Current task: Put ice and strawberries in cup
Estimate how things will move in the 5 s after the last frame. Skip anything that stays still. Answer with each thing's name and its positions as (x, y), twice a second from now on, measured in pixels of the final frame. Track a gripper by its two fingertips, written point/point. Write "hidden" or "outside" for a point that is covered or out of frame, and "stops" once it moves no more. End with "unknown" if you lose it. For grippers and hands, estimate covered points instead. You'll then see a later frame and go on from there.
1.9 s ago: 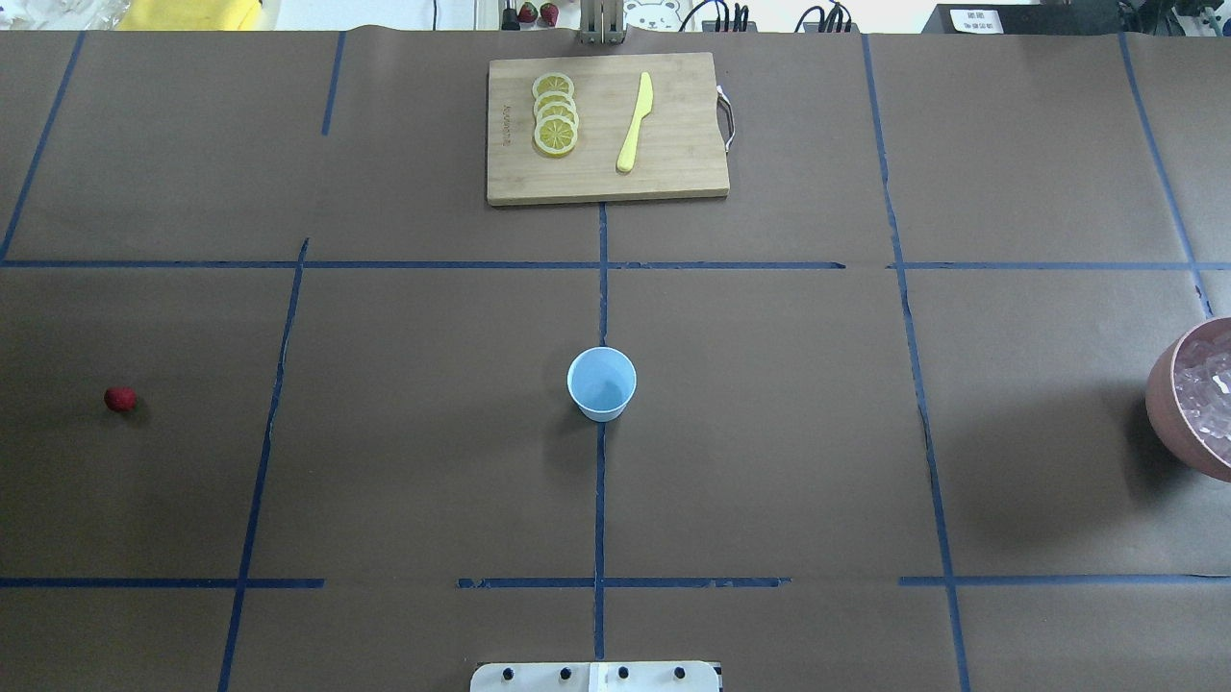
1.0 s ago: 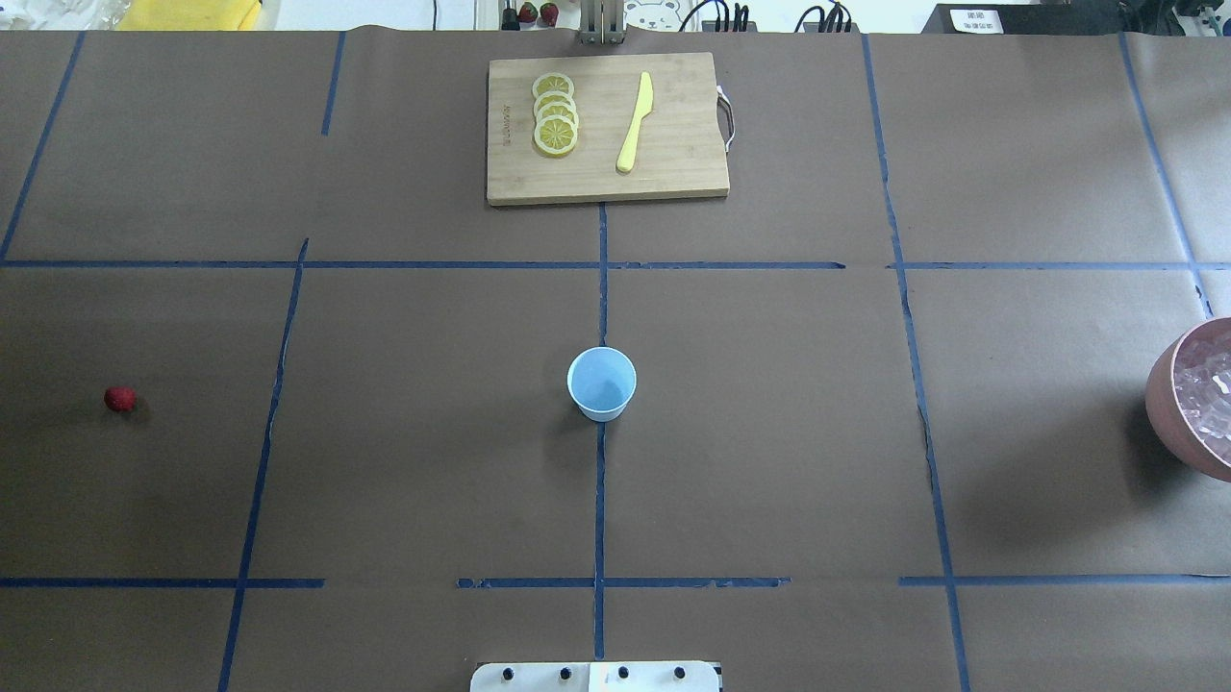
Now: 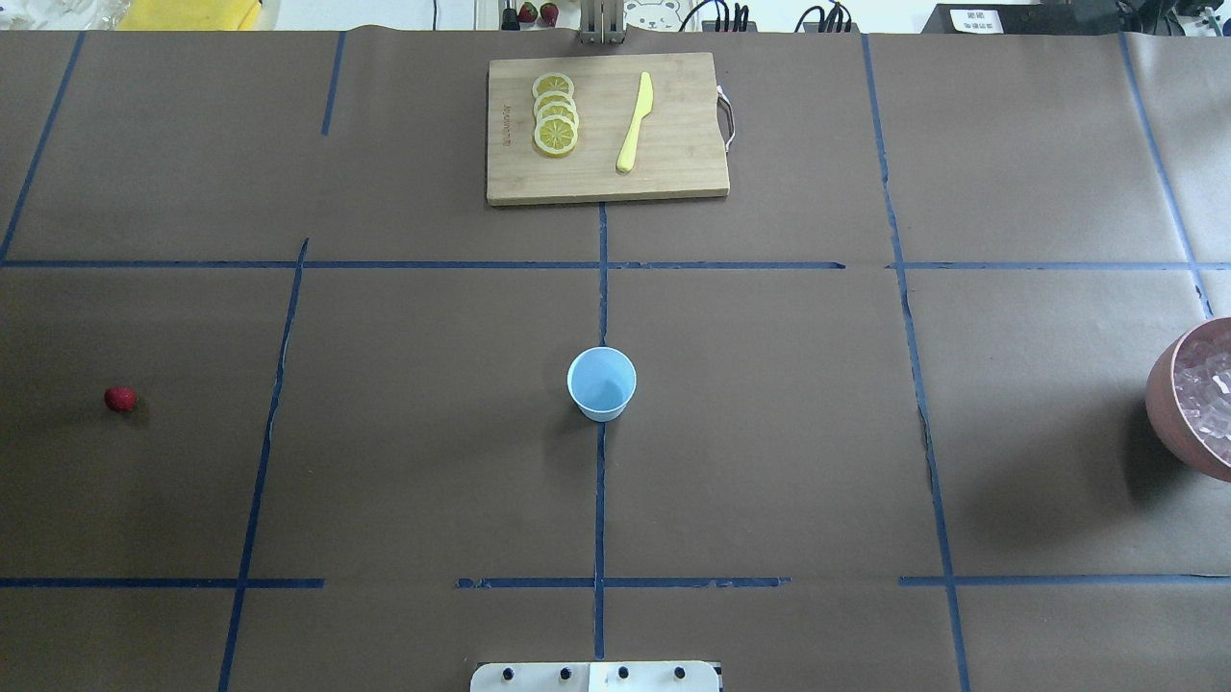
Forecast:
clear ice cube: hidden hidden hidden hidden hidden hidden hidden hidden (1110, 356) (925, 368) (660, 402)
robot's right gripper: outside outside (1229, 429)/outside (1218, 430)/outside (1218, 426)/outside (1220, 421)/outside (1229, 423)/outside outside (1147, 359)/(1166, 366) (896, 363)/(913, 375) (648, 396)/(662, 409)

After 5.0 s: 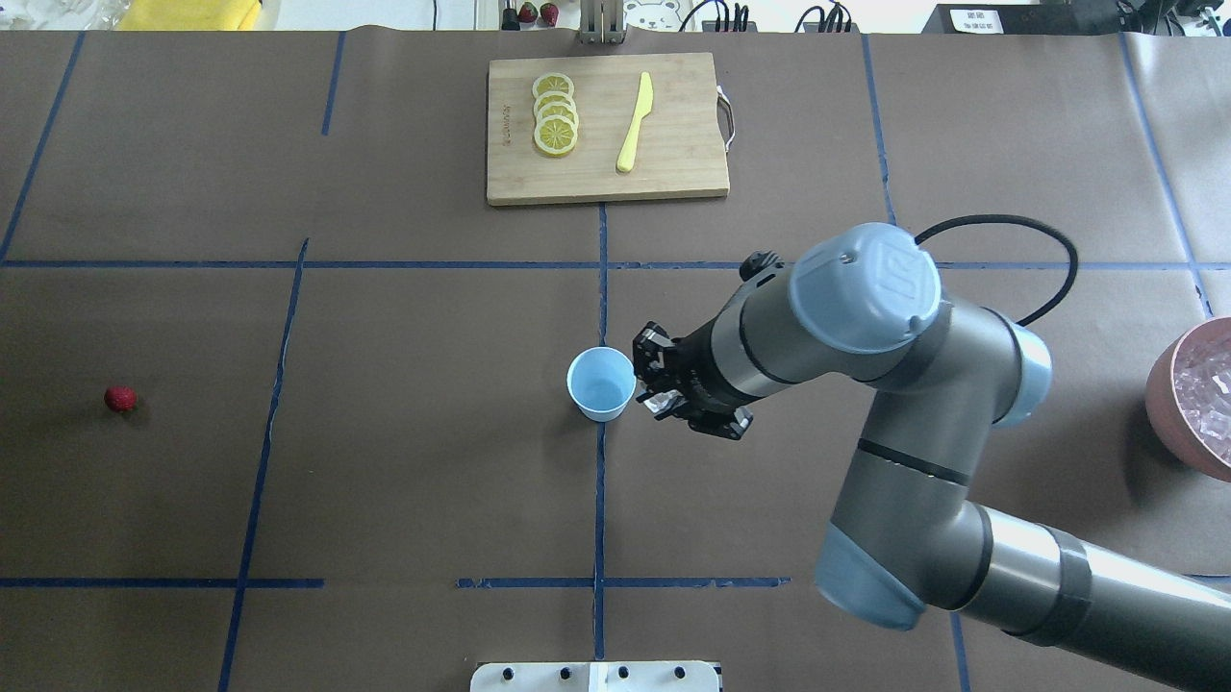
clear ice cube: (662, 402) (609, 393) stops
robot's right gripper: (652, 396)/(666, 409) (588, 382)/(602, 395) (585, 375)/(599, 388) (575, 363)/(612, 398) (575, 362)/(613, 399) (576, 363)/(613, 399) (576, 362)/(613, 398) (666, 331)/(706, 368) (949, 329)/(1003, 355) (1190, 386)/outside outside

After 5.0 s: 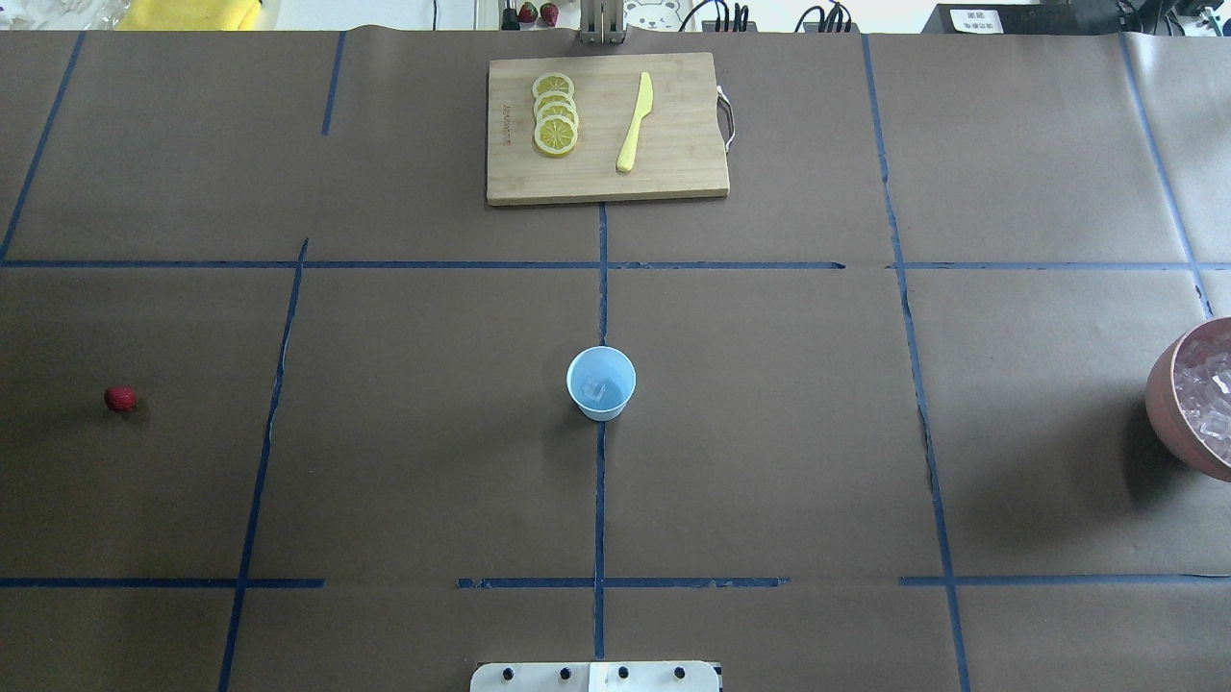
clear ice cube: hidden hidden hidden hidden hidden hidden hidden hidden (1035, 359) (969, 366) (638, 377)
robot's right gripper: outside outside outside outside outside outside outside outside (1127, 366)/(1144, 365) (831, 376)/(847, 383) (626, 370)/(642, 380)

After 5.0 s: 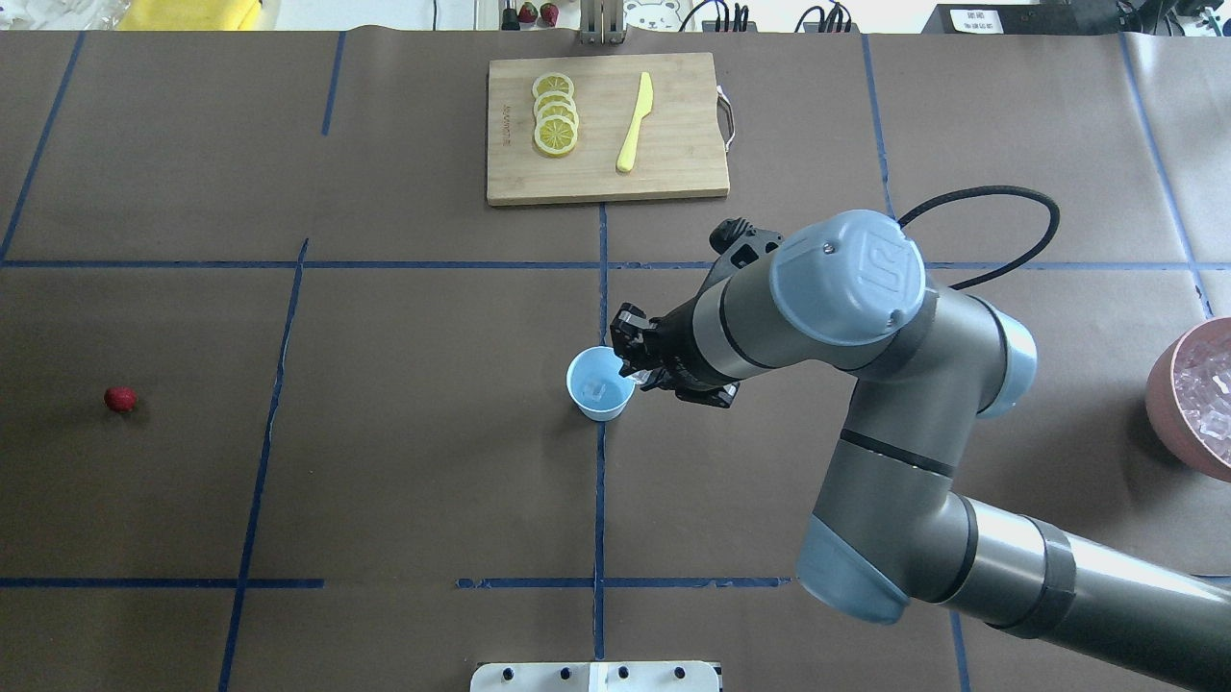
clear ice cube: (639, 377) (618, 387) (610, 386) (607, 386) (601, 395) stops
robot's right gripper: (628, 370)/(643, 380) (607, 379)/(622, 390) (601, 378)/(616, 388) (596, 376)/(616, 389) (588, 368)/(629, 395) (613, 362)/(656, 391) (831, 382)/(885, 400) (1094, 395)/(1164, 388) (1226, 424)/outside (1213, 408)/outside (1214, 408)/outside

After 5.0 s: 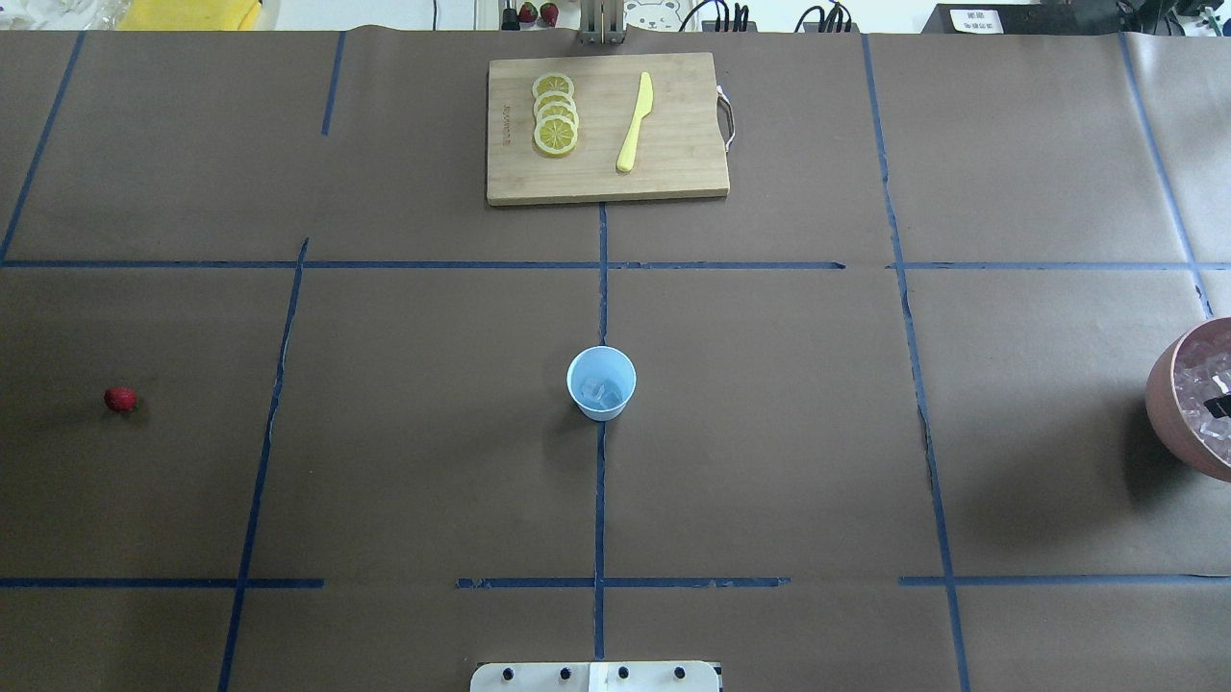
clear ice cube: hidden hidden hidden hidden (1223, 375) (1214, 348) (1107, 350) (905, 387) (703, 425) (621, 429) hidden
robot's right gripper: (1214, 408)/outside (1213, 402)/outside (1212, 396)/outside (1212, 391)/outside (1224, 381)/outside (1225, 348)/outside (1132, 347)/(1148, 349) (892, 377)/(908, 385) (661, 425)/(680, 435) (599, 398)/(616, 408) (584, 363)/(599, 374)

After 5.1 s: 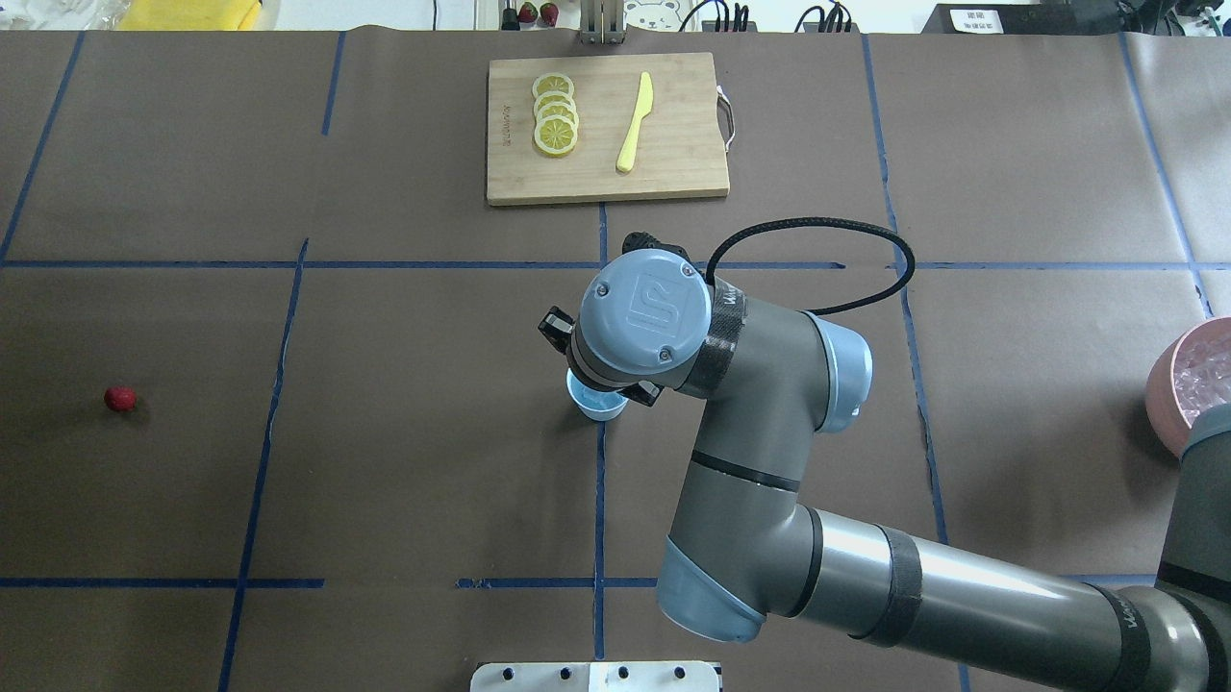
robot's left gripper: outside outside outside outside outside outside outside outside/(49, 428) (50, 413)/(124, 418) (79, 412)/(151, 418) (91, 414)/(158, 421)
robot's right gripper: (584, 362)/(599, 373) (585, 365)/(601, 375) (586, 365)/(602, 377) (582, 360)/(609, 379) (602, 356)/(632, 378) (781, 333)/(831, 360) (1036, 309)/(1120, 325) outside outside stops

